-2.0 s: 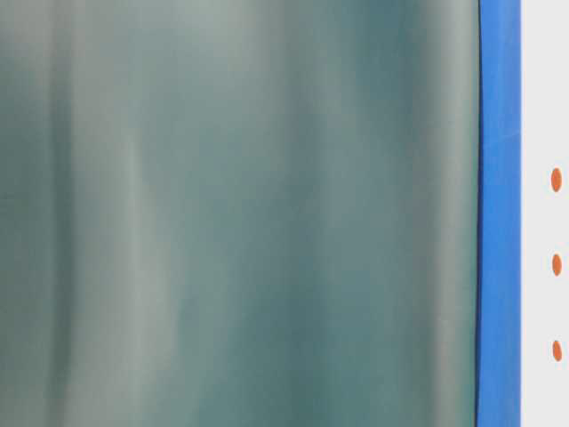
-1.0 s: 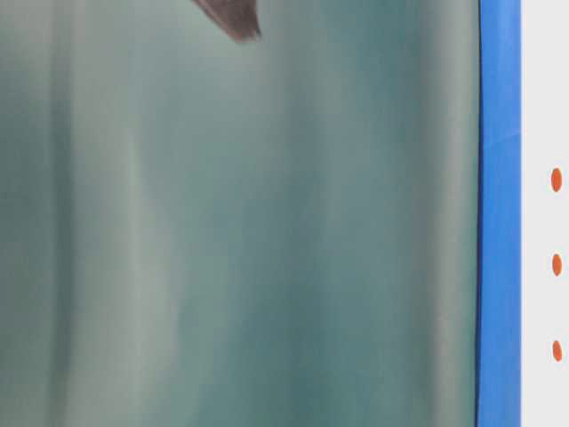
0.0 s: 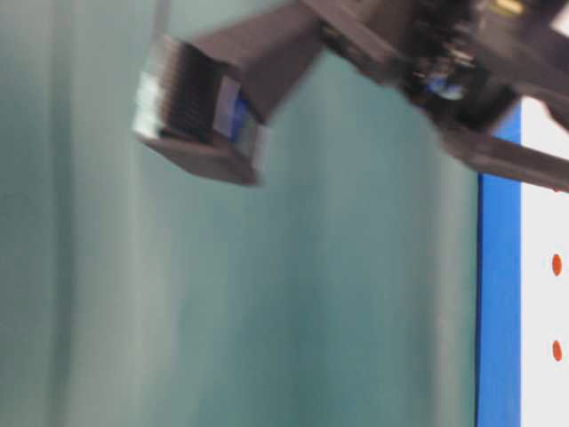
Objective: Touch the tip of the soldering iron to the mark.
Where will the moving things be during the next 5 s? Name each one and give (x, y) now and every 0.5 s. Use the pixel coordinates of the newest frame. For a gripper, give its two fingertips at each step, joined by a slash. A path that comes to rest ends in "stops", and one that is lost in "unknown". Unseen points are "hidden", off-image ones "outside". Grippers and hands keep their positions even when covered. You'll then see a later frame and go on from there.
red soldering iron: hidden hidden hidden hidden (567, 280) (506, 246) (446, 211) (398, 186) (388, 173) (418, 128) (421, 120)
black robot gripper: (567, 151)/(567, 184) outside outside outside (567, 215)/(567, 222) (517, 193)/(512, 201) (465, 171)/(456, 179) (420, 156)/(409, 165) (408, 145)/(398, 153) (433, 99)/(422, 107) (436, 89)/(425, 98)

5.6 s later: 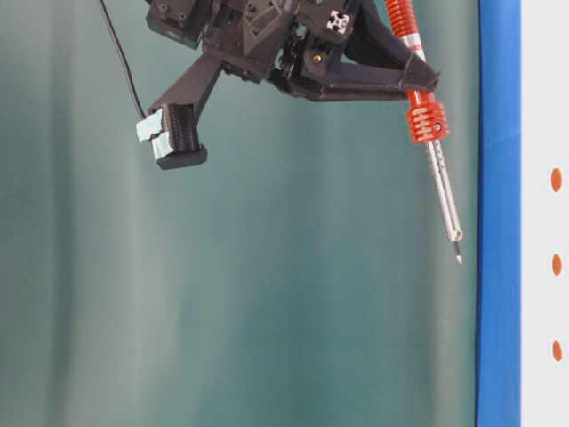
red soldering iron: (425, 109) (436, 138) (479, 184) (513, 205) (521, 206) (521, 206) (497, 205) (438, 202) (407, 198) (412, 135) (413, 104)
black robot gripper: (438, 78)/(428, 87) (449, 105)/(438, 114) (492, 153)/(482, 160) (528, 173)/(518, 180) (536, 173)/(525, 180) (536, 173)/(525, 180) (512, 173)/(502, 179) (453, 170)/(443, 177) (423, 166)/(413, 173) (426, 102)/(416, 109) (428, 69)/(418, 77)

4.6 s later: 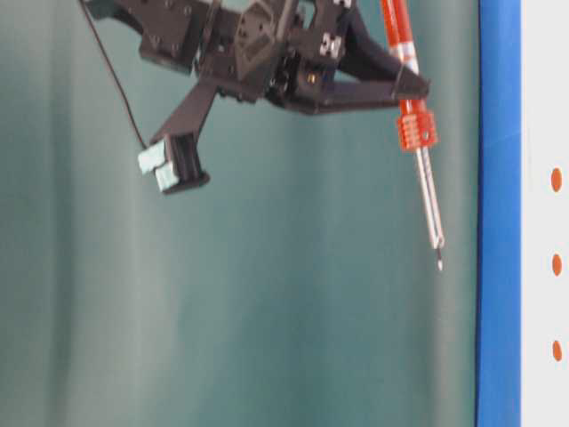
red soldering iron: (414, 119) (413, 100) (413, 100) (445, 106) (487, 113) (516, 119) (518, 119) (503, 121) (488, 122) (435, 127) (402, 114)
black robot gripper: (429, 85)/(419, 93) (428, 64)/(418, 73) (428, 64)/(418, 73) (460, 70)/(450, 79) (501, 78)/(491, 86) (530, 83)/(520, 91) (533, 84)/(522, 92) (517, 86)/(507, 94) (501, 87)/(491, 95) (449, 93)/(439, 101) (416, 81)/(406, 89)

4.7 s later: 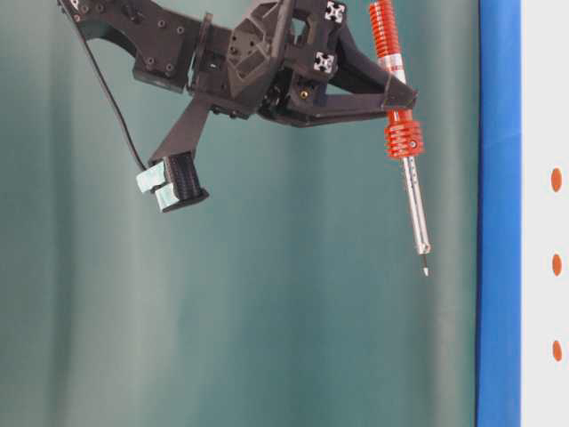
red soldering iron: (402, 130) (403, 103) (404, 65) (406, 28) (406, 27) (461, 37) (488, 37) (515, 36) (516, 36) (520, 36) (465, 37)
black robot gripper: (416, 96)/(406, 104) (416, 70)/(406, 79) (417, 35)/(408, 40) (419, 1)/(409, 1) (419, 0)/(409, 0) (470, 0)/(461, 8) (500, 0)/(490, 8) (527, 0)/(518, 7) (528, 0)/(518, 7) (533, 0)/(523, 8) (477, 1)/(467, 9)

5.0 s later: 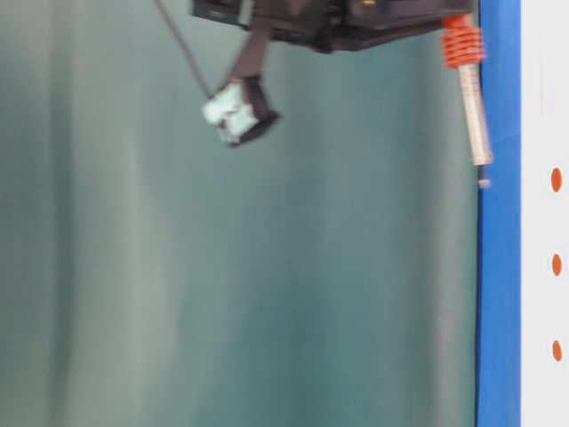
red soldering iron: (461, 37) (409, 33) (399, 21) (436, 64) (487, 146) (537, 227) hidden hidden hidden hidden hidden
black robot gripper: (474, 1)/(464, 9) (422, 0)/(412, 6) (417, 0)/(406, 2) (457, 36)/(447, 38) (508, 95)/(501, 102) (558, 154)/(555, 165) outside outside outside outside outside

